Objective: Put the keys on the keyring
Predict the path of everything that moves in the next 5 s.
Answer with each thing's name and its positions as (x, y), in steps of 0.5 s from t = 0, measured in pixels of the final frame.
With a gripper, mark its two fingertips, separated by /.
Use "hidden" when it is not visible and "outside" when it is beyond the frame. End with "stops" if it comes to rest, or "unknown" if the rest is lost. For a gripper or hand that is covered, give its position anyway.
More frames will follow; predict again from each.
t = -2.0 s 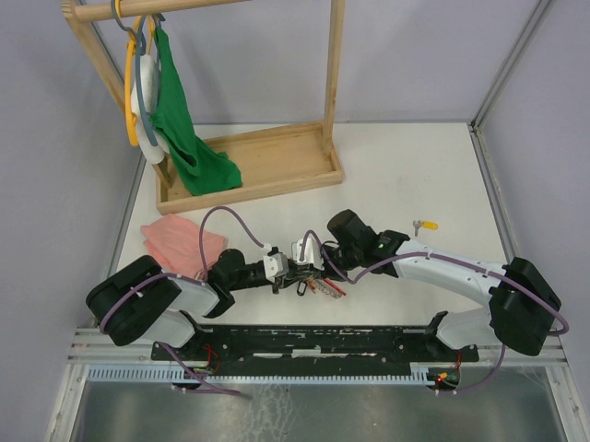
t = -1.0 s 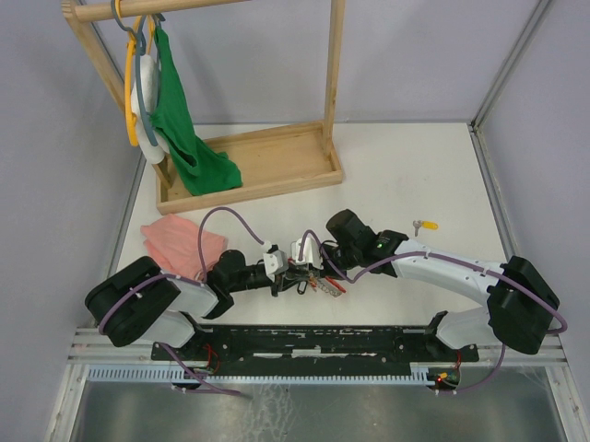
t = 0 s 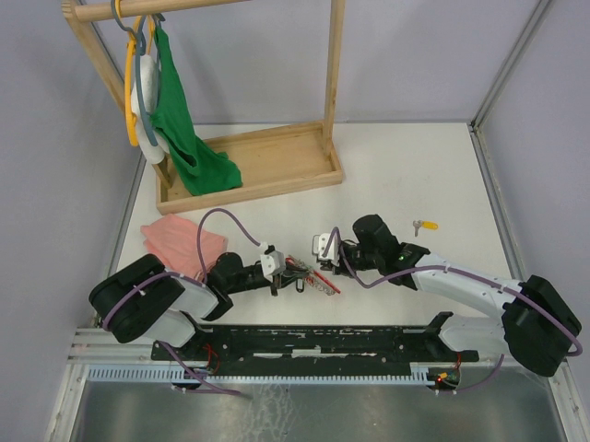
robot's right gripper: (321, 267)/(321, 265) (313, 273)/(313, 268) (309, 274)/(309, 269) (309, 273)/(309, 273) (311, 271)/(311, 271) (313, 274)/(313, 274) (316, 274)/(316, 271) (315, 273)/(315, 269) (310, 273)/(309, 270) (311, 272)/(311, 272) (314, 273)/(314, 273)

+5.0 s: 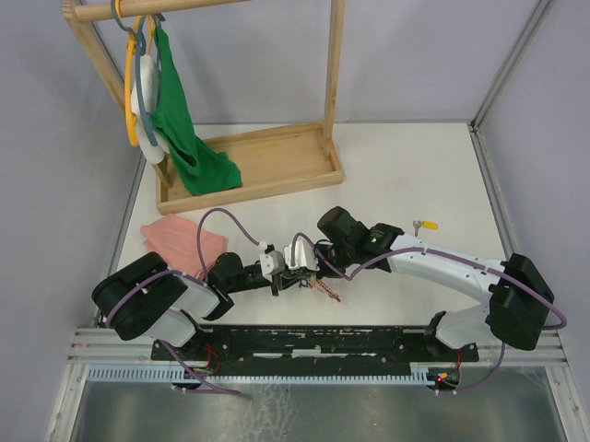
robot's right gripper: (314, 273)/(314, 273) (315, 273)/(315, 273) (323, 268)/(323, 263) (316, 272)/(316, 266) (313, 275)/(313, 270) (313, 275)/(313, 275) (313, 272)/(313, 272) stops

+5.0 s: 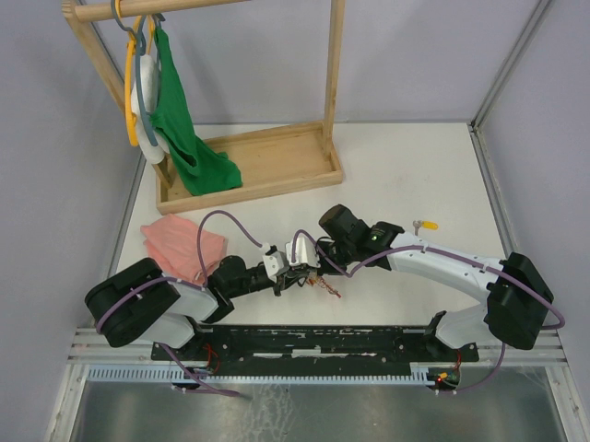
keyring bunch with red handle: (316, 282) (318, 281) (318, 282) (313, 277) (308, 273) (307, 266) (307, 260) (304, 264) stops
key with yellow tag: (425, 226) (425, 226) (425, 226) (425, 226) (425, 226) hidden hidden (425, 226) (422, 230) (410, 240) (408, 242)
robot's left gripper: (309, 269)/(310, 271) (311, 271)/(312, 273) (313, 274)/(313, 274) (307, 269)/(307, 269) (304, 267)/(304, 267) (303, 265)/(303, 265) (299, 252)/(299, 252) (296, 254)/(296, 254) stops
robot's right gripper: (316, 270)/(316, 270) (316, 271)/(316, 271) (315, 272)/(315, 272) (321, 258)/(322, 251) (316, 259)/(321, 248) (322, 258)/(329, 249) (372, 218)/(392, 215) (409, 207)/(426, 211) (410, 215)/(426, 220) (395, 229)/(407, 233) (397, 238)/(410, 238)

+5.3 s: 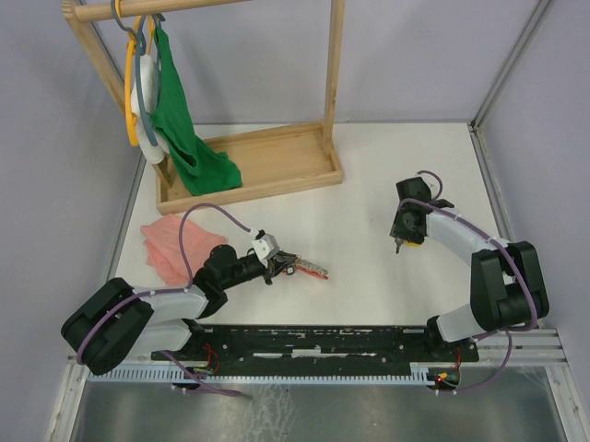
key with yellow tag: (407, 243) (406, 243) (405, 243) (400, 242) (394, 240) (373, 246) (353, 247) (338, 247) stops
robot's right gripper: (398, 235)/(410, 239) (405, 231)/(412, 238) (404, 237)/(408, 243) (406, 239)/(406, 239) (390, 237)/(390, 237) (366, 247)/(366, 247) (342, 248)/(345, 246) (345, 253)/(352, 248) (345, 248)/(348, 246) stops

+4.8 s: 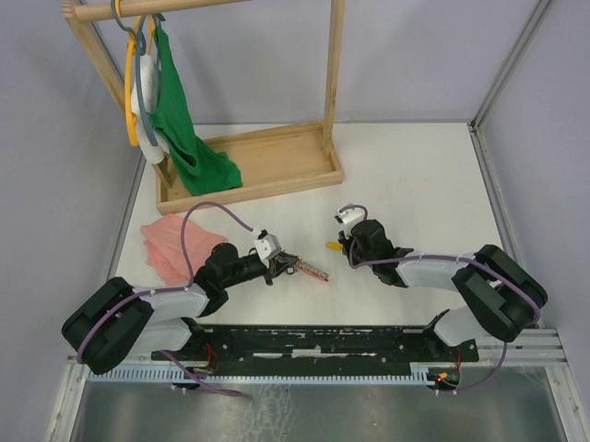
key with yellow tag: (337, 246) (337, 246) (336, 246) (337, 243) (338, 239) (326, 254) (322, 269) hidden hidden hidden hidden
robot's left gripper: (299, 259)/(299, 259) (299, 260)/(299, 260) (299, 260)/(299, 260) (299, 260)/(299, 260) (299, 263)/(299, 263) (303, 269)/(303, 269) (303, 275)/(303, 275) stops
robot's right gripper: (344, 248)/(346, 247) (344, 247)/(346, 246) (343, 246)/(345, 246) (344, 245)/(344, 245) (333, 233)/(333, 233) (331, 254)/(331, 254) (323, 276)/(323, 276) (316, 276)/(316, 276) (312, 275)/(312, 275) stops

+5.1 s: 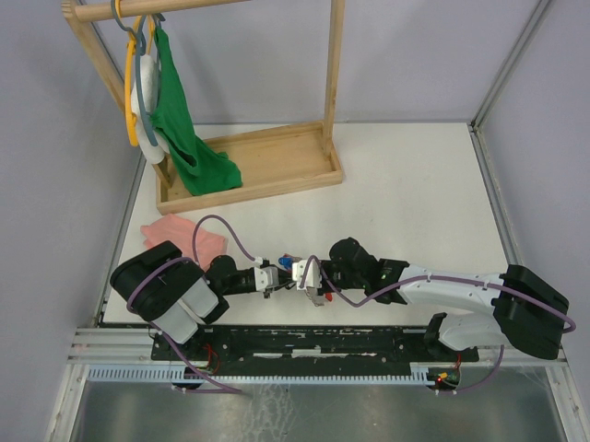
robot's left gripper: (303, 278)/(303, 278) (303, 277)/(303, 277) (303, 277)/(303, 277) (303, 277)/(303, 277) (303, 276)/(303, 276) (303, 272)/(303, 272) (302, 262)/(302, 262) (301, 262)/(302, 264) (299, 258)/(301, 263) (293, 259)/(297, 266) (293, 263)/(297, 271)

